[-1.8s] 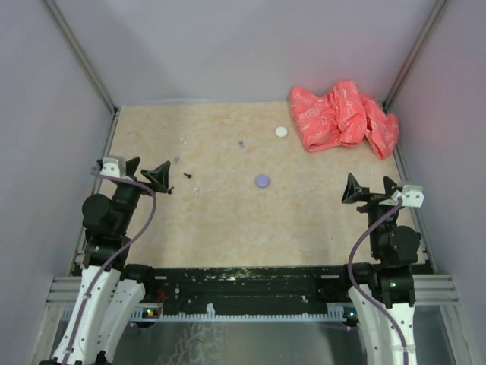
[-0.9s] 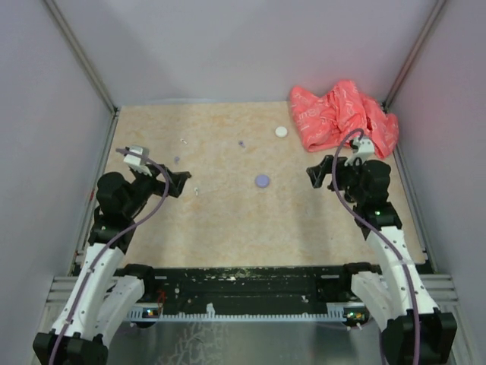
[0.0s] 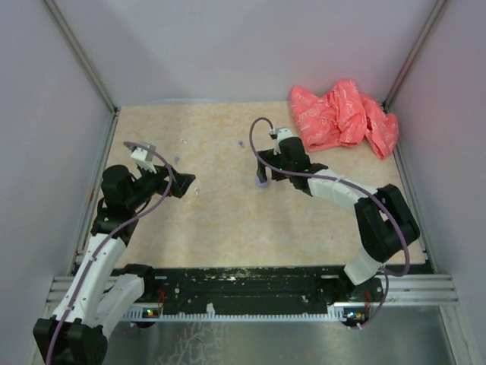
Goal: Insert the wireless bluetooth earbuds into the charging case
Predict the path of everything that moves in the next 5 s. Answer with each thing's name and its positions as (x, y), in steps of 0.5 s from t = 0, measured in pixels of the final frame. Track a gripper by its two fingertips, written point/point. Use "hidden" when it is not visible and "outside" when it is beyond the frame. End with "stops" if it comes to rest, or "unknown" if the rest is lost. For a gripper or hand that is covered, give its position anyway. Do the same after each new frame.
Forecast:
robot's left gripper: (173, 169)/(194, 175) (173, 169)/(193, 174) (171, 169)/(192, 173) (171, 169)/(192, 173) (183, 169)/(201, 174) (201, 178)/(212, 184) (220, 187)/(227, 192) (230, 191)/(233, 194) (231, 195)/(234, 197) (232, 196)/(233, 197) (225, 197)/(227, 199)
robot's right gripper: (258, 174)/(280, 168) (255, 181)/(276, 176) (255, 183)/(272, 179) (257, 184)/(269, 181) (246, 179)/(257, 171) (237, 192)/(241, 177) (232, 200)/(231, 184) (231, 202)/(230, 187) (230, 201)/(228, 185) (229, 205)/(227, 179) (230, 200)/(235, 172)

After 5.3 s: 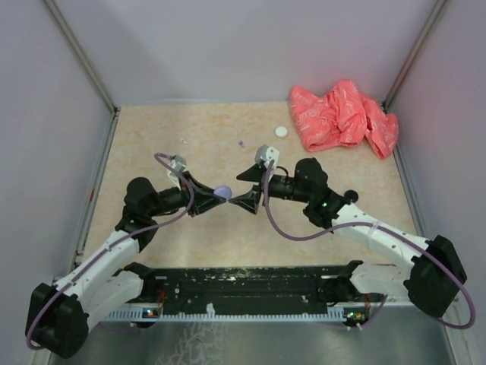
purple charging case: (222, 193) (220, 189) (219, 186) (219, 188) (218, 194) (224, 201) (227, 204) (226, 204) stops
robot's left gripper: (224, 195)/(225, 199) (221, 189)/(222, 193) (221, 188)/(222, 192) (222, 189)/(222, 193) (220, 187)/(223, 199) (223, 194)/(224, 208) (224, 201)/(224, 210) (226, 204)/(226, 211) stops
robot's right gripper: (229, 199)/(236, 177) (225, 189)/(227, 177) (223, 189)/(223, 182) (222, 188)/(222, 184) (221, 194)/(221, 190) (226, 200)/(226, 196) (228, 204)/(228, 199) (226, 204)/(226, 199) (225, 205)/(226, 198) (228, 200)/(229, 193) (229, 196)/(231, 185)

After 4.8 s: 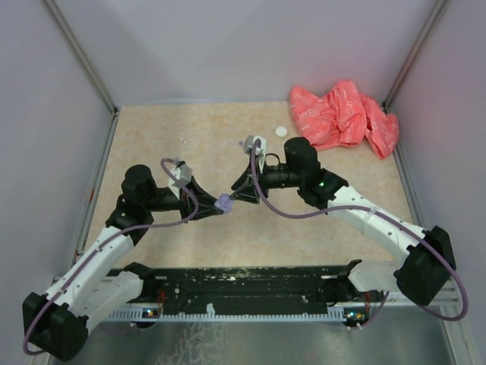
purple charging case: (224, 203) (222, 196) (221, 189) (225, 188) (228, 187) (226, 189) (225, 187) (225, 189) (224, 191) (227, 191) (229, 190)
robot's left gripper: (223, 206)/(223, 211) (222, 201)/(223, 205) (221, 192)/(222, 197) (227, 189)/(227, 193) (229, 190)/(229, 195) (227, 191)/(227, 196) (226, 190)/(226, 195) (226, 191)/(226, 196) (224, 191)/(225, 200) (224, 196)/(224, 196) (225, 195)/(225, 196)

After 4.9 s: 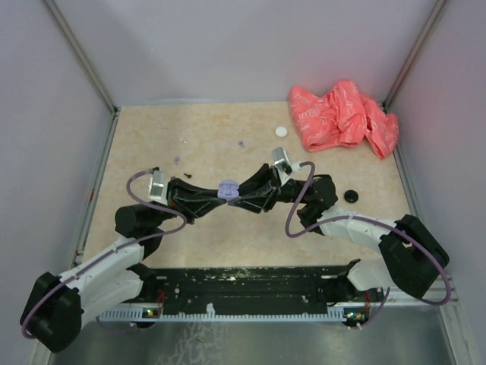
purple charging case: (229, 190) (234, 190) (240, 191) (248, 187) (257, 182) (261, 180) (260, 181) stops
robot's left gripper: (225, 195)/(225, 196) (221, 192)/(222, 202) (204, 176)/(217, 187) (201, 171)/(219, 173) (213, 149)/(229, 149) (212, 145)/(226, 145) (172, 152)/(186, 151) (174, 152)/(185, 150) (209, 143)/(219, 141) (230, 143)/(239, 141) (236, 141)/(244, 141)
robot's right gripper: (227, 201)/(226, 193) (227, 200)/(227, 194) (239, 199)/(239, 193) (249, 197)/(251, 191) (257, 189)/(261, 184) (260, 187)/(263, 182) (259, 188)/(262, 184) (258, 188)/(262, 184) (259, 189)/(263, 185) stops

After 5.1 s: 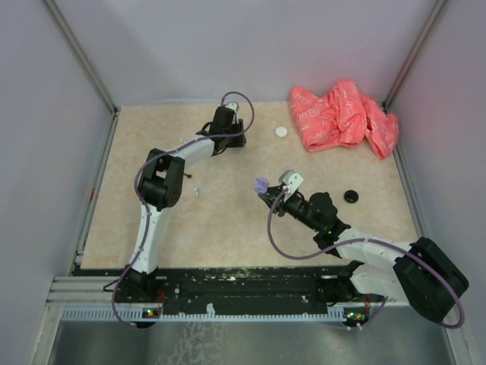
purple charging case: (261, 185) (261, 185) (261, 187) (260, 191) (260, 193) (260, 193) (259, 194) (254, 187) (251, 180) (249, 173) (248, 173)
purple earbud: hidden hidden hidden (222, 180) (223, 181) (223, 181) (218, 182) hidden hidden (244, 171) (248, 174)
robot's left gripper: (238, 142)/(246, 142) (238, 146)/(241, 146) (226, 167)/(228, 167) (218, 175)/(222, 176) (217, 177)/(224, 178) (219, 179)/(221, 179) (215, 182)/(218, 182) (220, 165)/(223, 166) (227, 158)/(230, 159) (244, 168)/(246, 171) (251, 171)/(253, 174)
robot's right gripper: (260, 192)/(263, 188) (260, 192)/(263, 188) (260, 194)/(263, 190) (259, 199)/(263, 195) (259, 200)/(263, 196) (259, 201)/(262, 197) (258, 201)/(262, 197) (254, 195)/(257, 191) (248, 186)/(252, 181) (247, 181)/(250, 176) (246, 181)/(249, 177)

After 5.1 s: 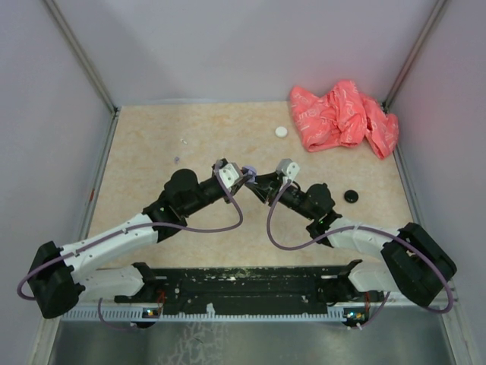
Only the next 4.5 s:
purple charging case: (248, 173) (248, 174) (248, 174) (249, 175) (250, 174) (254, 177) (257, 179) stops
purple earbud: (249, 175) (248, 175) (248, 176) (248, 176) (249, 175) (252, 179) (255, 181) stops
robot's left gripper: (250, 172)/(252, 175) (249, 172)/(251, 175) (249, 175)/(251, 177) (248, 175)/(252, 183) (231, 168)/(244, 183) (196, 165)/(213, 171) (171, 162)/(187, 163) (168, 158)/(180, 157) (171, 158)/(179, 158) (174, 158)/(178, 158)
robot's right gripper: (246, 181)/(249, 177) (246, 181)/(249, 176) (246, 182)/(249, 177) (246, 182)/(249, 178) (248, 179)/(252, 175) (252, 183)/(255, 179) (255, 186)/(259, 182) stops

